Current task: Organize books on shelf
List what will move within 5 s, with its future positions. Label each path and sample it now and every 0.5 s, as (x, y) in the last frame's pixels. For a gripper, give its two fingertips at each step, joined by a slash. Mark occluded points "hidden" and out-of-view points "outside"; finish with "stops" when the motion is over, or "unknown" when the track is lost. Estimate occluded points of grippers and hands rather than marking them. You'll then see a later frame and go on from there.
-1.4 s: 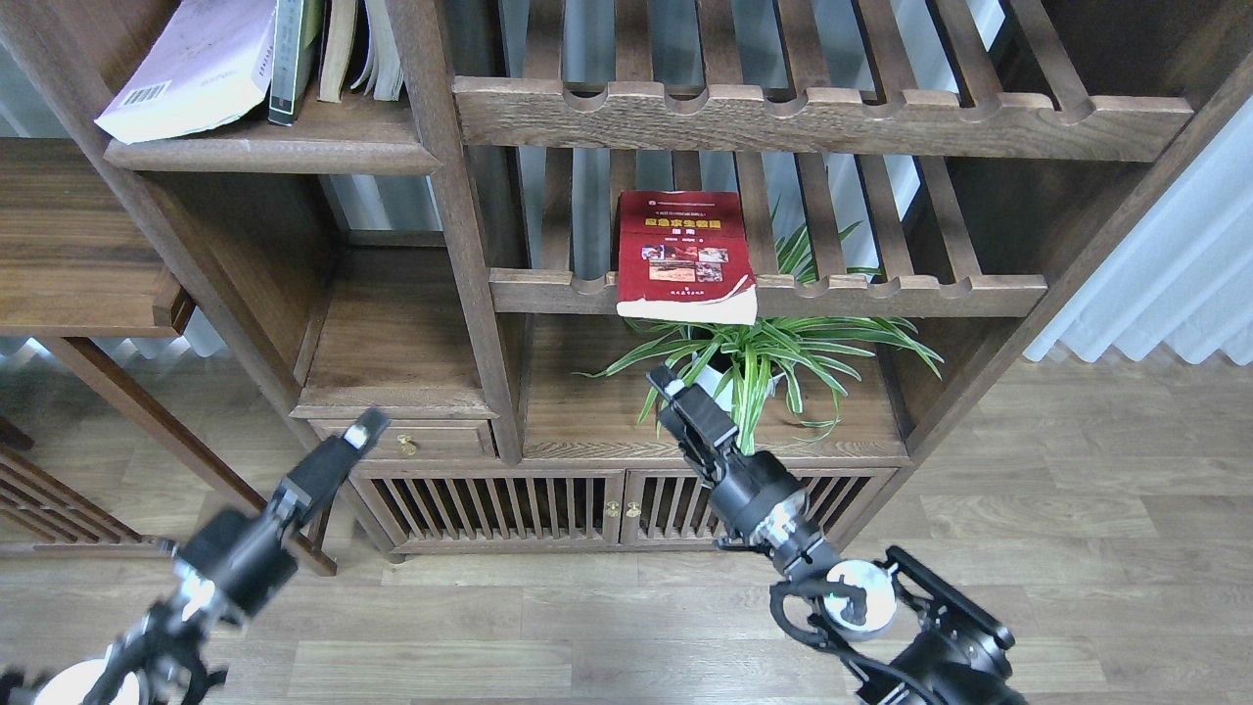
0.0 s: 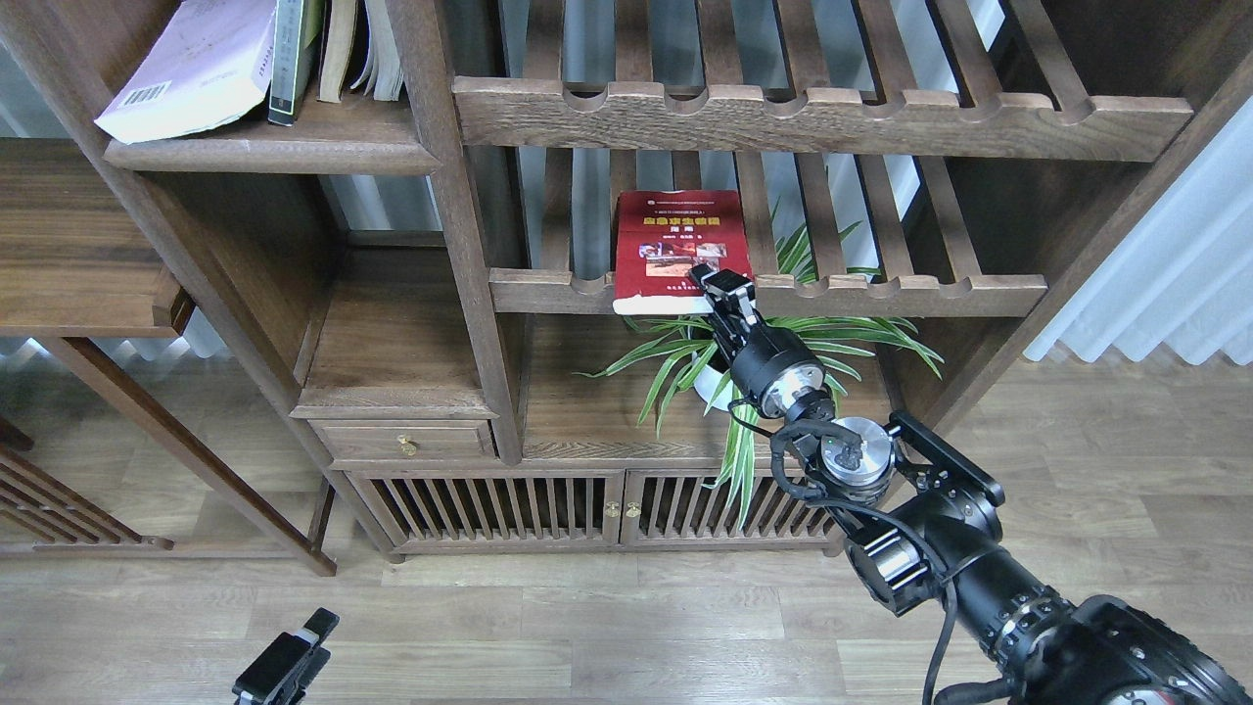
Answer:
red book: (681, 253) (597, 337) (546, 457) (527, 551) (512, 593) (386, 503) (208, 220) (148, 30) hidden hidden hidden
robot's left gripper: (315, 613)/(367, 646) (321, 611)/(375, 638) (356, 573)/(410, 588) (385, 539)/(438, 558) (491, 599)/(502, 605) (403, 527)/(403, 527) (101, 76)/(101, 76) outside outside outside outside
robot's right gripper: (701, 281)/(697, 283) (617, 358)/(613, 360) (571, 497)/(567, 502) (579, 567)/(575, 572) (550, 629)/(546, 636) (583, 595)/(531, 676) (590, 584)/(537, 666) (595, 581)/(541, 660) (600, 573)/(544, 651) (603, 566)/(547, 642) (601, 557)/(545, 633)

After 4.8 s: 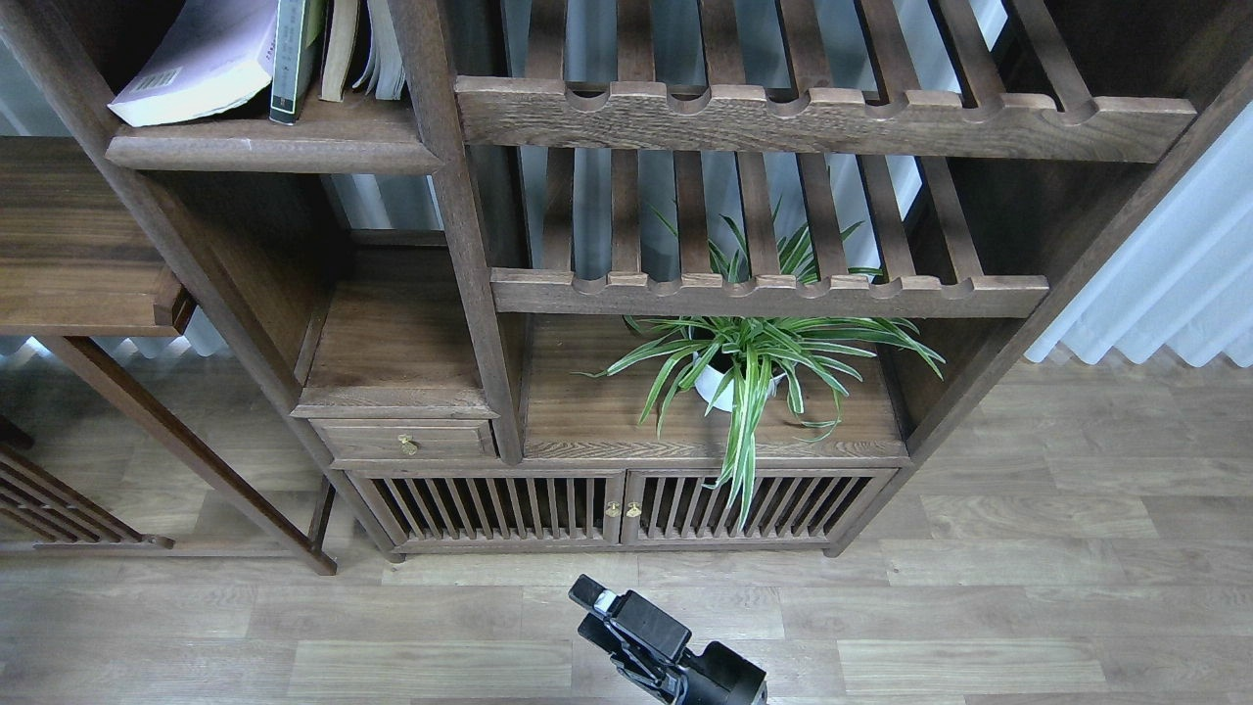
red book: hidden hidden (237, 2) (227, 31) (208, 44) (223, 11) hidden hidden (256, 0) (271, 8) (268, 15)
green book with dark spine: (294, 51) (294, 51) (315, 49) (315, 49) (312, 49) (329, 49) (319, 49) (319, 49) (314, 51) stops
robot's left gripper: outside outside outside outside outside/(225, 20) outside outside outside outside outside outside
robot's right gripper: (602, 562)/(546, 639) (639, 475)/(577, 538) (670, 335)/(600, 392) (681, 304)/(609, 360) (693, 293)/(618, 348) stops

